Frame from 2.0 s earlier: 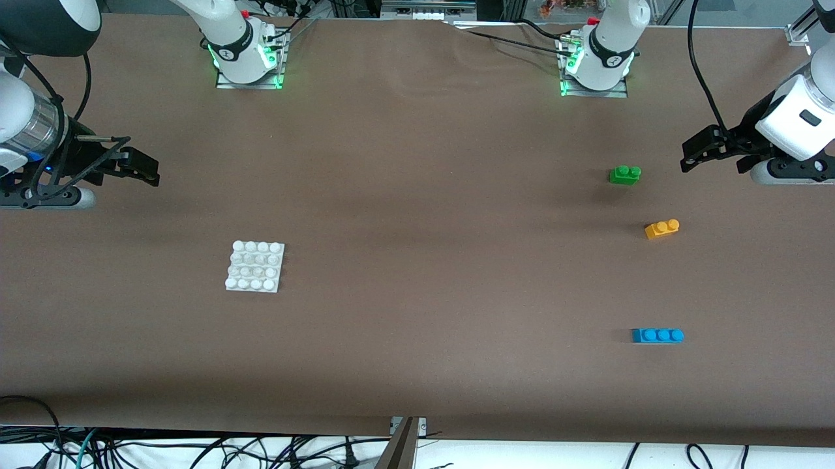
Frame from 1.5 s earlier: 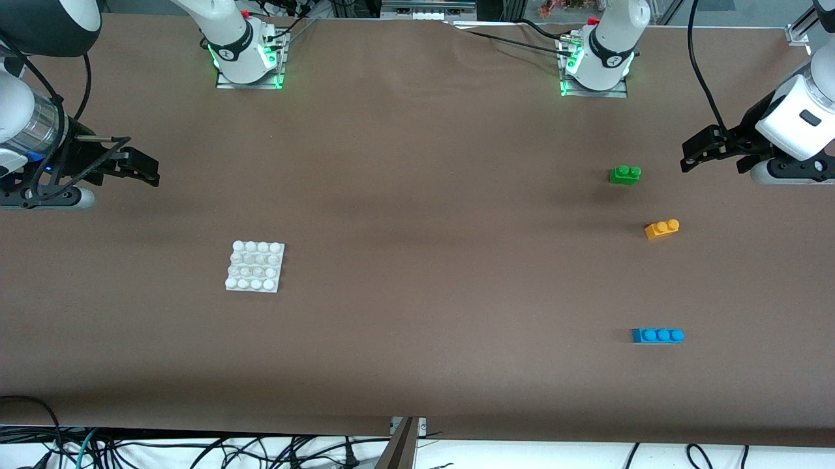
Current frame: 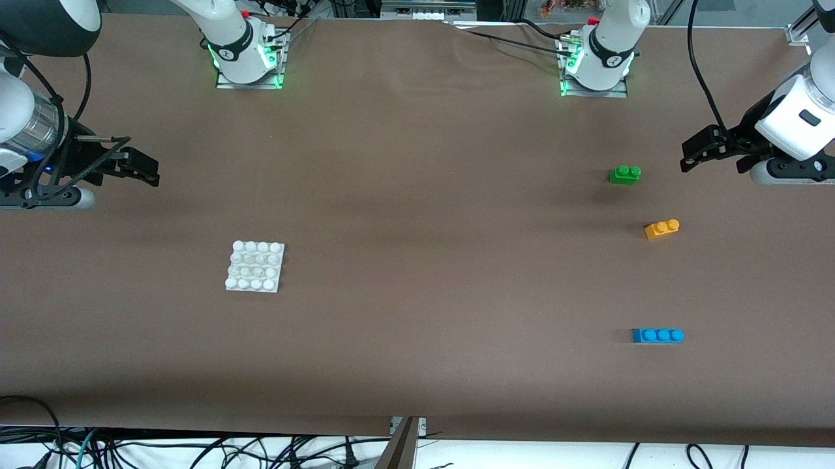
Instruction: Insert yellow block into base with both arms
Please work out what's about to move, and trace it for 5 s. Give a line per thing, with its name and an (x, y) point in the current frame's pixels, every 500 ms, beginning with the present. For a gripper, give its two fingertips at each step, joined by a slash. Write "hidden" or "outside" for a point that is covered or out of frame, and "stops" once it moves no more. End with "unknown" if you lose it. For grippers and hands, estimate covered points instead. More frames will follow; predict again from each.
robot's right gripper: (103, 180)/(154, 181) (103, 180)/(154, 181) (103, 180)/(154, 181) (103, 180)/(154, 181) (103, 180)/(154, 181) (103, 180)/(154, 181) (97, 181)/(148, 183) (90, 191)/(140, 194) (156, 250)/(197, 255) (211, 269)/(245, 278) (211, 265)/(241, 277)

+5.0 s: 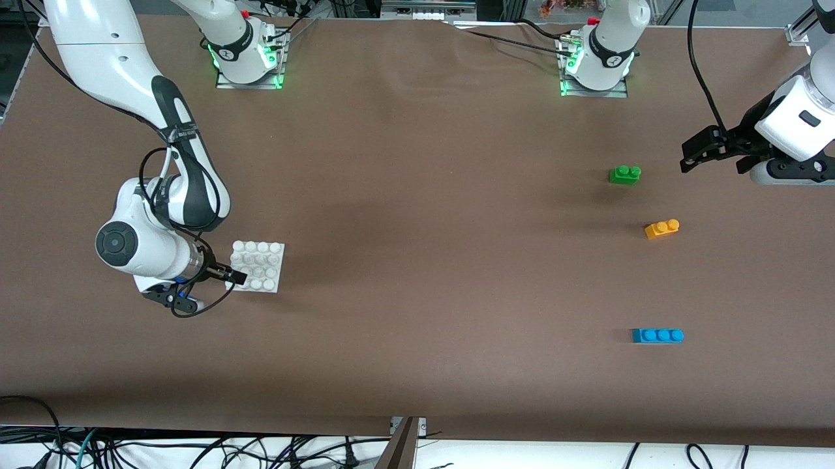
white studded base: (256, 266) (256, 266) (256, 266) (256, 264) (272, 263) (294, 262) (315, 261) (345, 258) (396, 246) (414, 234) (431, 223)
robot's right gripper: (210, 266)/(241, 277) (217, 263)/(247, 273) (221, 262)/(250, 273) (228, 263)/(253, 272) (247, 264)/(268, 270) (269, 265)/(291, 270) (289, 263)/(311, 269) (320, 261)/(342, 267) (369, 248)/(391, 254) (399, 234)/(421, 240) (410, 225)/(434, 228)

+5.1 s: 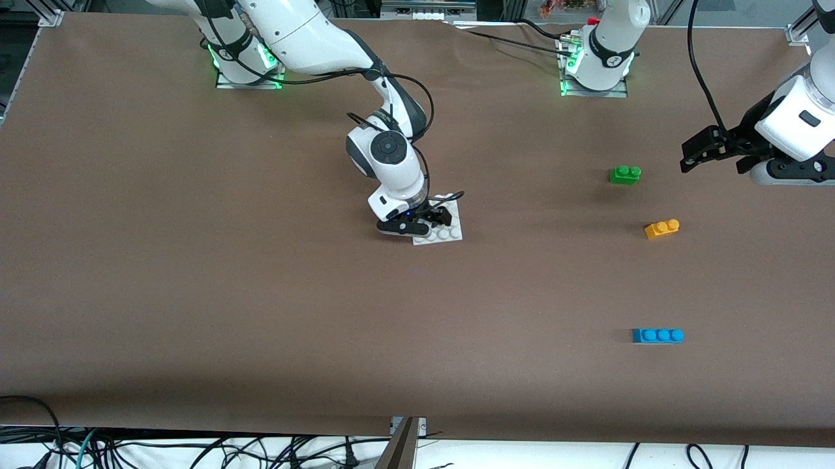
robot's left gripper: (684, 167)/(736, 168) (684, 167)/(736, 168) (684, 167)/(736, 168) (684, 167)/(736, 168) (684, 167)/(736, 168) (691, 177)/(740, 175) (730, 207)/(772, 197) (705, 217)/(744, 208) (680, 223)/(717, 215) (651, 231)/(683, 225) (647, 231)/(679, 225)
robot's right gripper: (411, 225)/(435, 227) (410, 225)/(434, 230) (407, 226)/(434, 233) (389, 233)/(423, 243) (310, 244)/(349, 255) (172, 196)/(216, 200) (103, 148)/(153, 150) (100, 149)/(151, 151) (93, 150)/(146, 152) (96, 155)/(148, 155) (86, 156)/(139, 155)

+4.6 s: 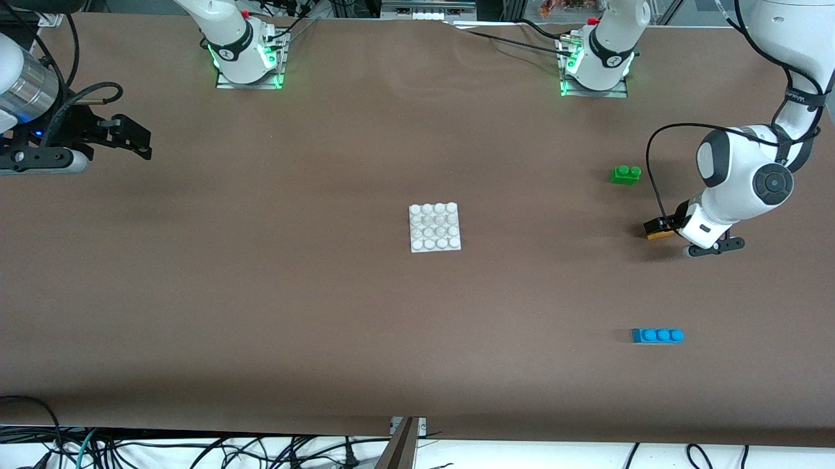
yellow block: (661, 229) (661, 229) (661, 229) (663, 229) (638, 230) (565, 230) (523, 231) hidden hidden hidden hidden
robot's left gripper: (649, 231)/(681, 225) (647, 231)/(680, 225) (650, 230)/(676, 225) (654, 229)/(675, 225) (655, 232)/(678, 229) (584, 234)/(610, 235) (478, 220)/(503, 221) (435, 215)/(458, 215) (424, 213)/(447, 213) stops

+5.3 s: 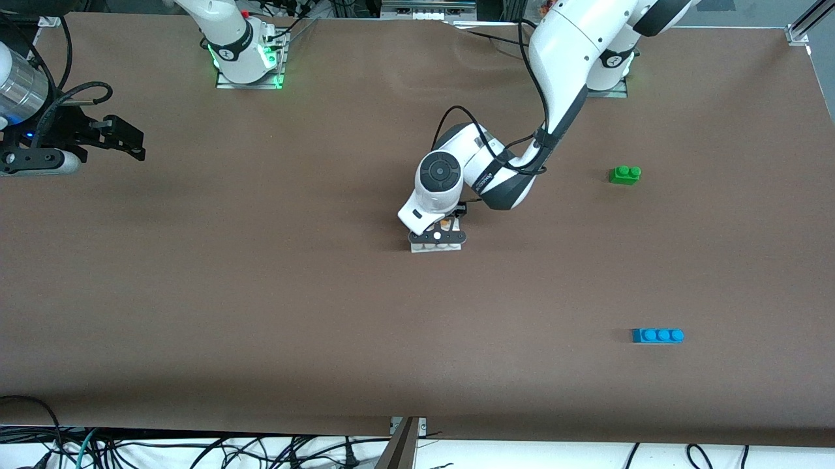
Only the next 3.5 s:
robot's left gripper: (423, 216)/(446, 216) (418, 216)/(452, 215) (442, 222)/(480, 220) (539, 206)/(586, 206) (648, 174)/(700, 169) (668, 153)/(717, 149) (674, 155)/(721, 150) (680, 150)/(731, 150)

